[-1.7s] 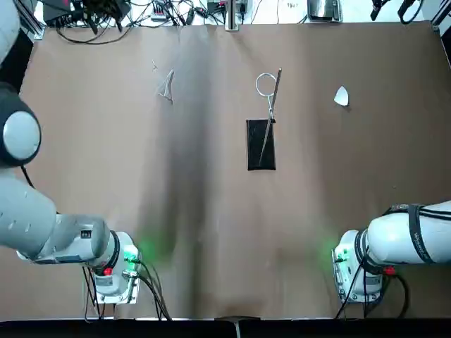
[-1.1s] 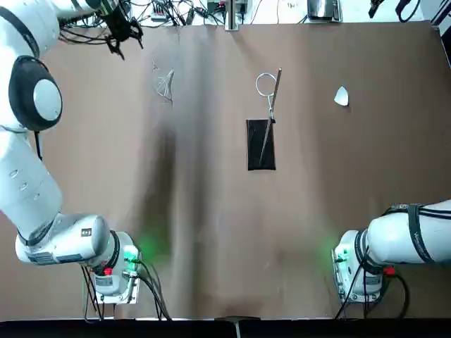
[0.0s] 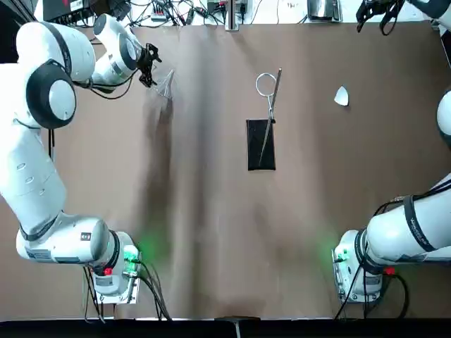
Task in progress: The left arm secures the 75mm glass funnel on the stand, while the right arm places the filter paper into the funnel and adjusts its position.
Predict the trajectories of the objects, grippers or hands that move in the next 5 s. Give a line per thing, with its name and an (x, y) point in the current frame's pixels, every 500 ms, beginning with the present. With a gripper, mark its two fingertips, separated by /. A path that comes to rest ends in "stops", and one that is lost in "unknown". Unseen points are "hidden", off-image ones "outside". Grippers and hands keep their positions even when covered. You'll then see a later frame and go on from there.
clear glass funnel: (166, 87) (166, 87) (166, 85) (167, 83) (165, 77) (164, 61) (168, 50) (178, 51) (178, 52) (179, 54) (178, 62)
white folded filter paper: (342, 97) (342, 97) (342, 97) (342, 97) (342, 97) (342, 97) (342, 97) (342, 93) (346, 86) (350, 79) (350, 66)
left gripper: (156, 84)/(161, 62) (160, 85)/(164, 66) (162, 78)/(164, 70) (161, 73)/(163, 71) (160, 65)/(161, 63) (159, 49)/(160, 47) (163, 39)/(165, 36) (172, 38)/(175, 36) (174, 39)/(177, 36) (177, 40)/(180, 37) (176, 50)/(179, 48)
right gripper: (358, 32)/(381, 30) (351, 58)/(369, 57) (344, 80)/(350, 75) (340, 90)/(344, 88) (338, 93)/(342, 91) (339, 94)/(343, 93) (341, 94)/(343, 94) (343, 91)/(345, 91) (348, 84)/(350, 84) (353, 77)/(355, 78) (353, 64)/(355, 65)

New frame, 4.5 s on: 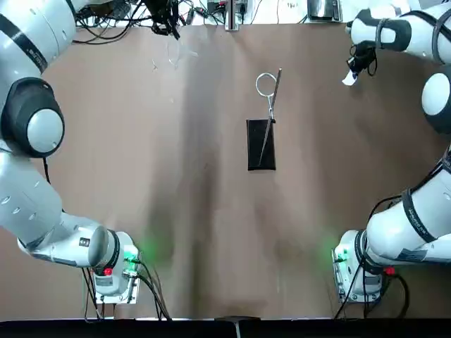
clear glass funnel: (179, 54) (178, 62) (176, 67) (176, 68) (180, 63) (196, 57) (221, 54) (239, 44) (256, 46) (268, 51) (269, 62)
white folded filter paper: (350, 78) (350, 65) (344, 59) (339, 57) (334, 53) (337, 47) (342, 46) stops
left gripper: (177, 40)/(180, 37) (176, 51)/(179, 48) (174, 56)/(177, 54) (173, 58)/(176, 56) (177, 55)/(180, 52) (190, 52)/(193, 49) (213, 50)/(216, 47) (230, 43)/(233, 41) (247, 47)/(250, 43) (257, 54)/(260, 51) (259, 64)/(262, 60)
right gripper: (353, 77)/(355, 77) (353, 63)/(355, 65) (347, 59)/(349, 60) (341, 57)/(344, 58) (337, 53)/(339, 54) (340, 47)/(342, 48) (345, 46)/(347, 46) stops

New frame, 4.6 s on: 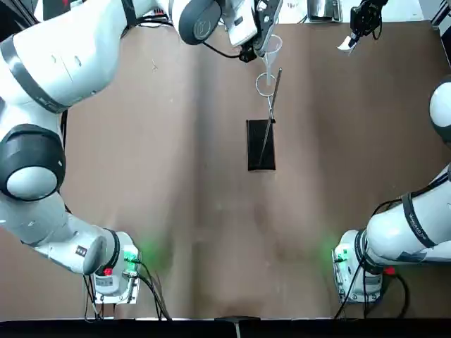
clear glass funnel: (270, 53) (269, 64) (268, 76) (267, 79) stops
white folded filter paper: (346, 45) (343, 45) (341, 46) (332, 45) (321, 47) (306, 53) (286, 56) (274, 58) (272, 64) (270, 71) (268, 79)
left gripper: (259, 56)/(262, 52) (259, 66)/(262, 62) (259, 76)/(262, 73) (258, 78)/(263, 73) (254, 78)/(261, 71) (246, 75)/(252, 70) (214, 61)/(218, 54) (175, 51)/(181, 39) (154, 45)/(158, 32) (129, 36)/(139, 26) (101, 25)/(123, 20)
right gripper: (349, 46)/(351, 46) (346, 46)/(348, 47) (344, 46)/(346, 47) (334, 46)/(337, 47) (323, 48)/(325, 50) (308, 54)/(310, 55) (289, 57)/(291, 58) (277, 59)/(279, 60) (274, 64)/(277, 65) (271, 68)/(274, 70) (268, 72)/(272, 74)

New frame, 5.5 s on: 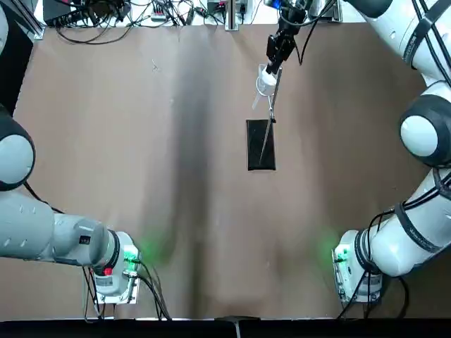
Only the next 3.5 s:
right gripper: (267, 72)/(274, 74) (268, 70)/(276, 72) (274, 64)/(282, 66) (314, 45)/(322, 47) (346, 42)/(354, 41) (357, 38)/(367, 37) (359, 33)/(376, 31) (358, 27)/(382, 25)

